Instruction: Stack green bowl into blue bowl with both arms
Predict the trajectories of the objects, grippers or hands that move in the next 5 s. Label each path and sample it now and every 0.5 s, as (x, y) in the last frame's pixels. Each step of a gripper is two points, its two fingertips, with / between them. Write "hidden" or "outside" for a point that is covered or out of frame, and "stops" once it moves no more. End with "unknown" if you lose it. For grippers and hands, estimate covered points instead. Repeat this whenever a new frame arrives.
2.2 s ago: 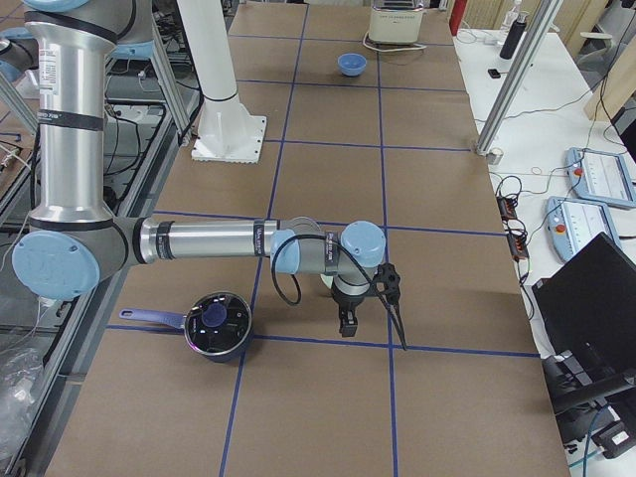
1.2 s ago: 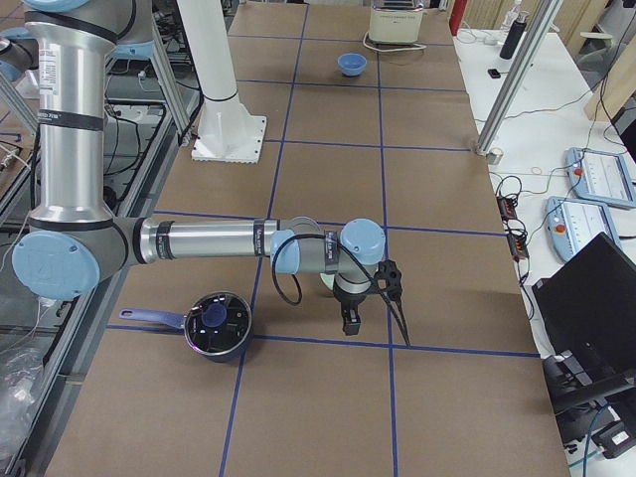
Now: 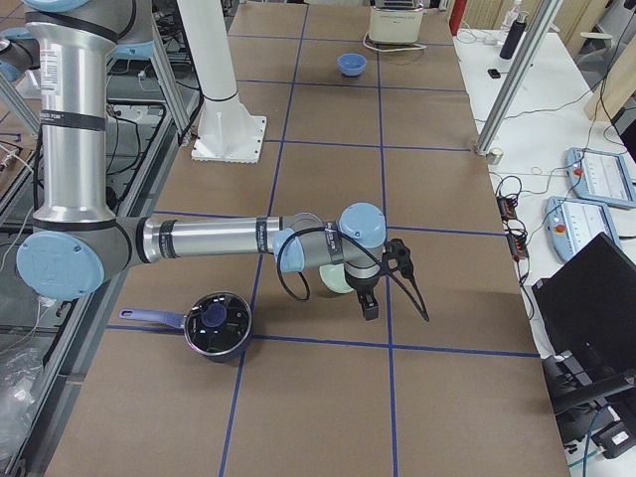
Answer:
blue bowl: (352, 65) (352, 65) (352, 65) (352, 65) (352, 65) (355, 66) (363, 71) (361, 87) (350, 116) (343, 130) (341, 134)
robot's left gripper: outside/(371, 5) (362, 29)/(361, 37) (353, 45)/(350, 53) (351, 52)/(350, 57) (351, 55)/(351, 56) (351, 55)/(351, 55) (357, 57)/(357, 58) (360, 76)/(360, 76) (346, 108)/(346, 109) (338, 121)/(338, 121) (336, 124)/(336, 124)

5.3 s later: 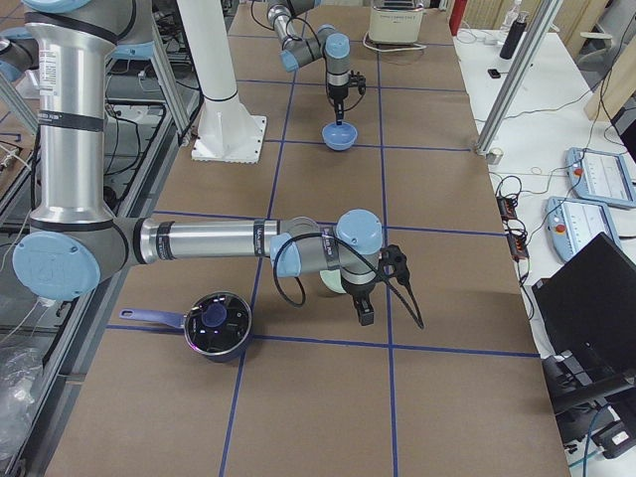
green bowl: (341, 273) (341, 273) (341, 273) (341, 273) (341, 273) (341, 273) (342, 273) (343, 273) (344, 269) (345, 262) (346, 246)
robot's left gripper: (337, 124)/(337, 125) (339, 108)/(341, 119) (356, 62)/(355, 73) (367, 13)/(363, 23) outside outside stops
robot's right gripper: (353, 286)/(363, 318) (353, 286)/(363, 318) (358, 281)/(370, 312) (361, 277)/(371, 309) (363, 264)/(369, 294) (353, 266)/(359, 292) (343, 279)/(347, 296) (339, 283)/(343, 298) (339, 288)/(341, 296) (341, 289)/(341, 291) (355, 265)/(355, 266)

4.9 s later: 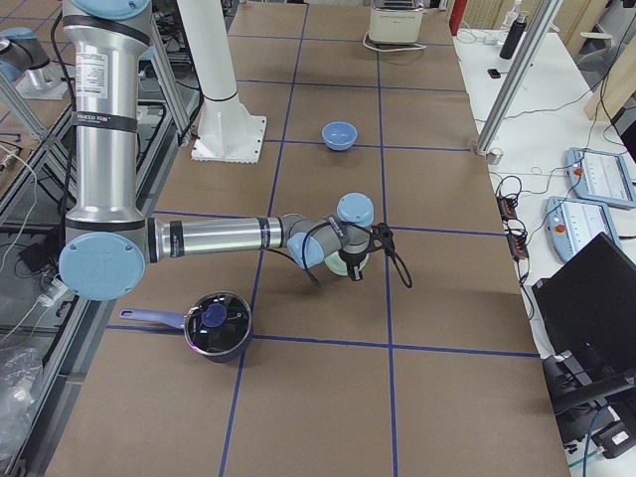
green bowl: (346, 256) (348, 206) (351, 155) (350, 119) (341, 123) (338, 126) (339, 129) (339, 132) (339, 132) hidden hidden
robot's right gripper: (350, 273)/(350, 274) (372, 208)/(372, 210) (365, 147)/(365, 148) (343, 129)/(343, 130) (334, 132)/(334, 133) (334, 135)/(334, 136) (334, 139)/(334, 139) (335, 141)/(334, 142) (335, 139)/(335, 141) (338, 131)/(335, 143) (366, 138)/(365, 157)

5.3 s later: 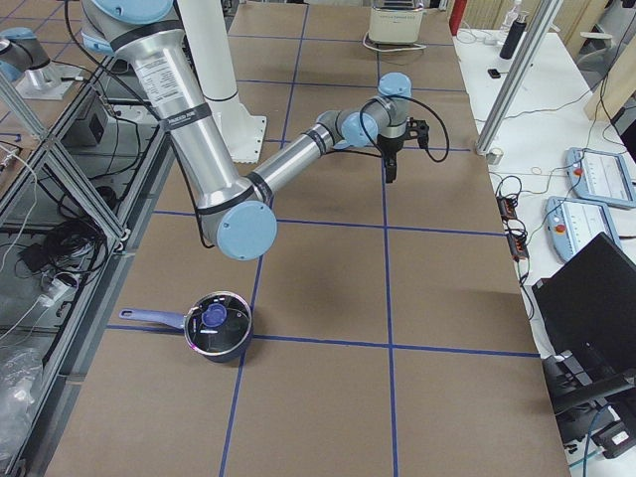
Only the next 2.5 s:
robot's right gripper: (386, 162)/(389, 183) (381, 238)/(388, 265) (342, 303)/(346, 336) (332, 314)/(334, 348) stops

